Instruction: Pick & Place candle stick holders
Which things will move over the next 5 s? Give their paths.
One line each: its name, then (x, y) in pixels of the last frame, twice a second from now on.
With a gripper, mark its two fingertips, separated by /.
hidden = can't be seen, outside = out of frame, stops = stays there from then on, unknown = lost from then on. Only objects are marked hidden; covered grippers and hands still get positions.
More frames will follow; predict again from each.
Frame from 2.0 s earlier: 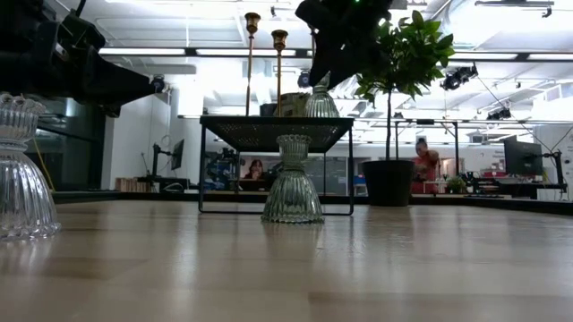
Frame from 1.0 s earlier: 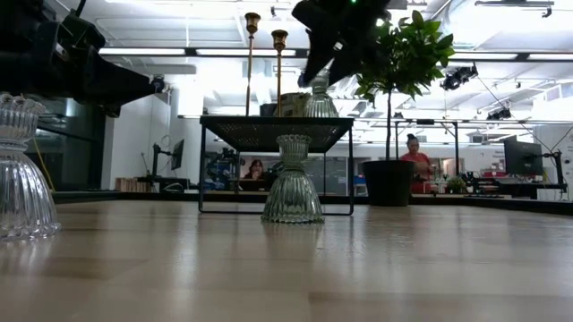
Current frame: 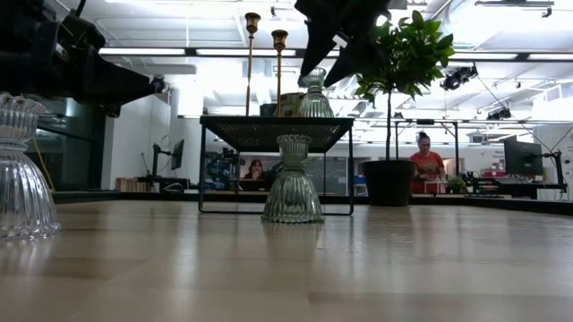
robot's left gripper: (154, 93)/(148, 87) (154, 93)/(148, 87) (154, 93)/(148, 86) (154, 93)/(148, 86) (154, 93)/(148, 87) (154, 93)/(148, 87) (154, 93)/(148, 87) (154, 93)/(148, 86) (149, 89)/(143, 76) (123, 61)/(107, 46) (14, 36)/outside
robot's right gripper: (305, 75)/(325, 85) (308, 58)/(328, 72) (361, 35)/(372, 50) (411, 62)/(412, 82) (437, 76)/(423, 90) (454, 92)/(440, 102) stops

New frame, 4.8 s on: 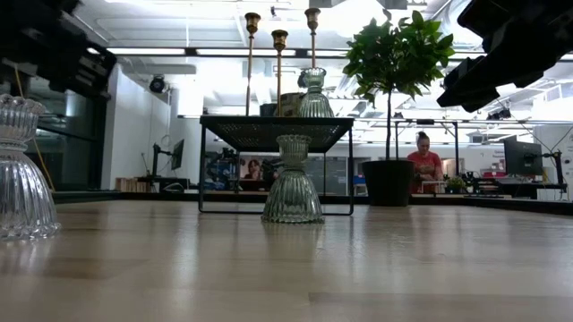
clear ribbed glass candle holder: (13, 167) (13, 167) (13, 167) (13, 167) (13, 167) (13, 167) (13, 167) (13, 166) (46, 158) (106, 126) (172, 88)
robot's left gripper: (76, 39)/(44, 21) outside (26, 130)/outside (43, 130)/outside (56, 131)/outside (62, 133)/outside (46, 133)/outside (36, 131)/outside (63, 133)/(13, 126) (138, 84)/(114, 76) (183, 73)/(179, 67)

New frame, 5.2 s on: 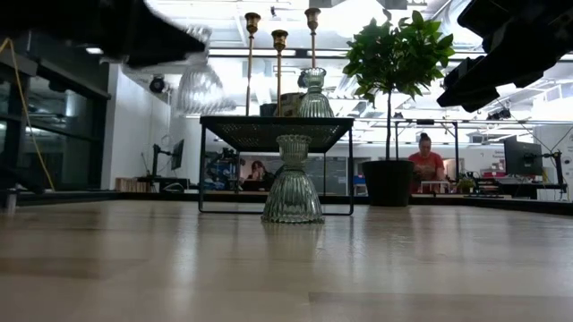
clear ribbed glass candle holder: (199, 72) (223, 55) (250, 55) (263, 90) (267, 92) (269, 92) (272, 92) stops
robot's left gripper: (202, 54)/(202, 49) (231, 0)/outside (248, 34)/(259, 28) (264, 70)/(276, 68) (266, 79)/(278, 78) (269, 84)/(281, 82) (271, 85)/(283, 83) (271, 85)/(283, 83) (270, 86)/(283, 84) (275, 96)/(291, 93) (271, 96)/(288, 94)

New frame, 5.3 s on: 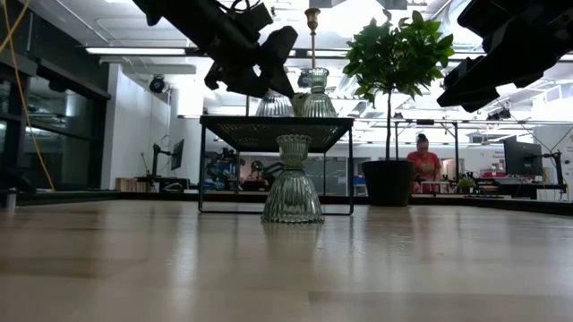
robot's left gripper: (274, 97)/(291, 94) (278, 97)/(294, 94) (275, 97)/(297, 93) (277, 86)/(303, 83) (282, 60)/(307, 59) (256, 31)/(276, 26) (221, 77)/(212, 67) (234, 139)/(221, 140) (259, 157)/(266, 160) (277, 158)/(293, 156) (295, 163)/(314, 161)

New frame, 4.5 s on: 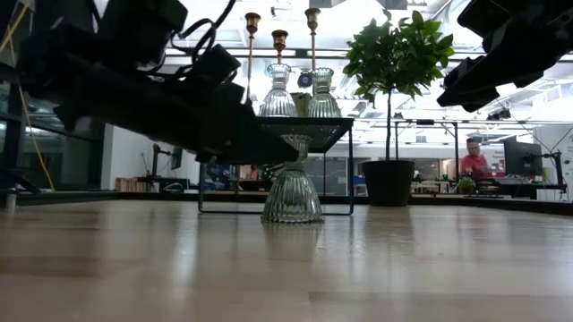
green ribbed glass candle holder: (293, 180) (293, 180) (293, 180) (278, 162) (253, 133) (228, 104) (196, 61) (214, 71) (220, 78) (225, 86) (231, 93)
robot's left gripper: (277, 158)/(293, 156) (295, 163)/(314, 161) (299, 163)/(316, 161) (302, 163)/(313, 162) (297, 157)/(304, 155) (247, 93)/(249, 87) (209, 48)/(214, 43) (222, 57)/(229, 54) (236, 72)/(242, 70) (241, 83)/(246, 81) (242, 86)/(247, 83)

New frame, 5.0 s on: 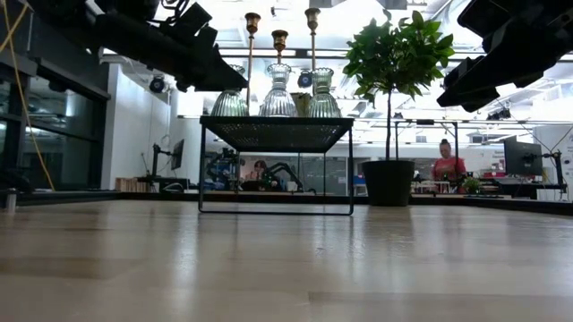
robot's left gripper: (242, 86)/(247, 83) (245, 84)/(249, 82) (253, 87)/(258, 86) (251, 91)/(256, 89) (250, 93)/(255, 91) (248, 93)/(256, 91) (255, 75)/(264, 71) (237, 30)/(241, 22) outside (146, 20)/(144, 18) (136, 24)/(136, 24)

